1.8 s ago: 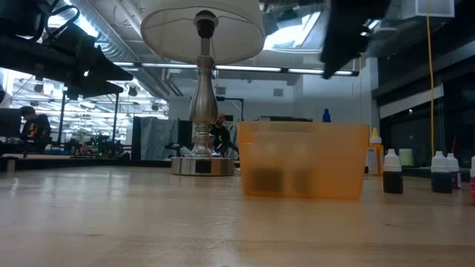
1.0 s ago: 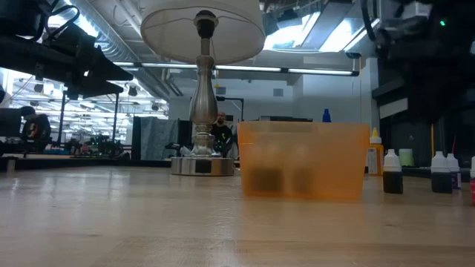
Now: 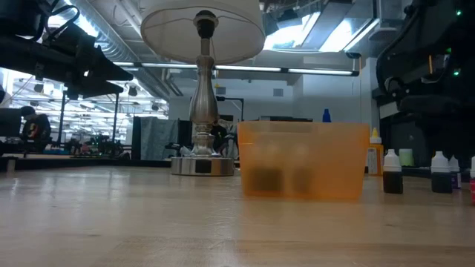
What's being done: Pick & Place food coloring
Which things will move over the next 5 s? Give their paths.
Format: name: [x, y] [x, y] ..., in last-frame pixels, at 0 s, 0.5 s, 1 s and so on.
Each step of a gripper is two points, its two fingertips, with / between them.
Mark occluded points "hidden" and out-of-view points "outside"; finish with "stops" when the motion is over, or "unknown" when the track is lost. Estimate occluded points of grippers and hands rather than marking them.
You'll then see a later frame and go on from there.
purple food coloring bottle: [452, 172] [452, 172] [418, 130] [383, 88] [353, 97] [335, 125] [330, 159] [320, 165] [312, 169] [308, 171] [305, 171]
robot's right gripper: [408, 145]/[432, 146] [416, 145]/[428, 146] [398, 116]/[403, 117] [362, 62]/[364, 64] [306, 51]/[307, 54] [295, 91]/[296, 92] [288, 125]/[289, 125] [279, 131]/[280, 131] [273, 133]/[275, 132] [266, 131]/[268, 131] [266, 132]/[268, 132]

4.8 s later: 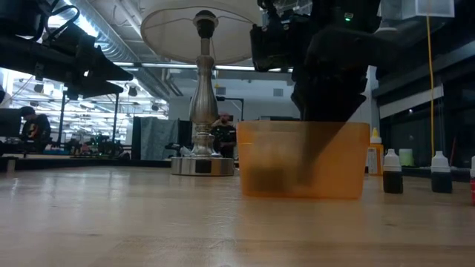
dark blue food coloring bottle: [441, 173] [441, 173] [441, 173] [441, 173] [441, 173] [441, 173] [441, 172] [440, 169] [440, 166] [428, 137] [380, 98]
robot's right gripper: [265, 131]/[267, 131] [265, 132]/[268, 132] [265, 113]/[267, 115] [276, 58]/[283, 66] [325, 68]/[342, 76] [377, 107]/[393, 108] [393, 129]/[409, 130] [396, 143]/[411, 144] [402, 143]/[407, 144] [394, 110]/[396, 110] [340, 59]/[341, 62]

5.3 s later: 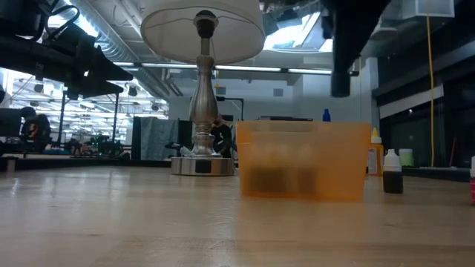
purple food coloring bottle: [306, 171] [306, 171] [306, 171] [313, 172] stops
dark blue food coloring bottle: [341, 78] [340, 136] [332, 161] [337, 169] stops
robot's right gripper: [301, 46]/[303, 50] [297, 101]/[298, 102] [290, 124]/[291, 124] [293, 138]/[294, 137] [283, 122]/[286, 123] [293, 65]/[299, 75] [388, 29]/[378, 58] outside/[456, 90] outside outside outside

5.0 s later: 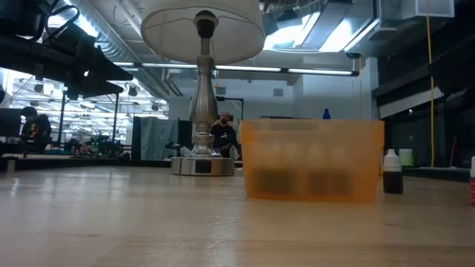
red food coloring bottle: hidden hidden hidden [419, 83] [321, 103] [292, 149] [284, 163] [279, 170] stops
robot's right gripper: outside outside outside [379, 38]/[372, 44] [285, 70]/[284, 73] [260, 115]/[261, 116] [245, 128]/[246, 127] [239, 133]/[241, 132] [236, 131]/[239, 130] [233, 108]/[235, 107] [259, 71]/[263, 76]

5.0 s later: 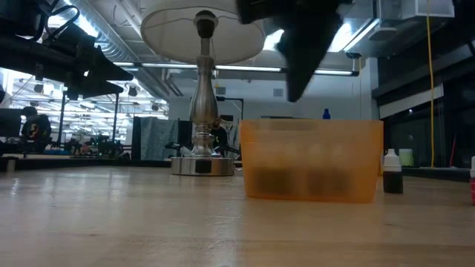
black food coloring bottle: [393, 173] [393, 173] [393, 173] [393, 173] [393, 173] [392, 173] [390, 169] [390, 149] [376, 108] [322, 115] [291, 140]
robot's right gripper: [259, 71]/[263, 76] [328, 60]/[327, 69] [360, 91]/[347, 93] [365, 118]/[348, 115] [361, 136]/[344, 129] [355, 135]/[344, 131] [355, 134]/[351, 133] [357, 118]/[354, 117] [344, 60]/[341, 62] [287, 65]/[286, 67] [254, 108]/[255, 109]

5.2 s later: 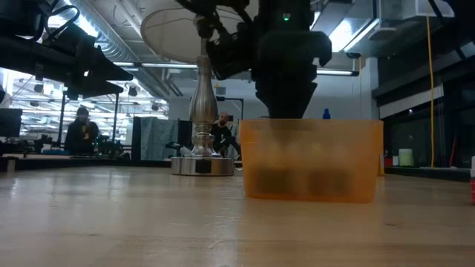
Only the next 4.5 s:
black food coloring bottle: [286, 154] [280, 164] [279, 170] stops
pink food coloring bottle: [474, 182] [474, 182] [474, 182] [474, 182] [474, 182] [474, 182] [474, 182] [474, 182] [466, 166] [436, 107]
robot's right gripper: [250, 122]/[251, 122] [239, 130]/[242, 130] [243, 118]/[247, 119] [255, 67]/[260, 75] [331, 39]/[335, 59] [413, 79]/[404, 89] [437, 131]/[423, 132] [433, 138]/[420, 139] [426, 128]/[422, 128] [371, 63]/[369, 67]

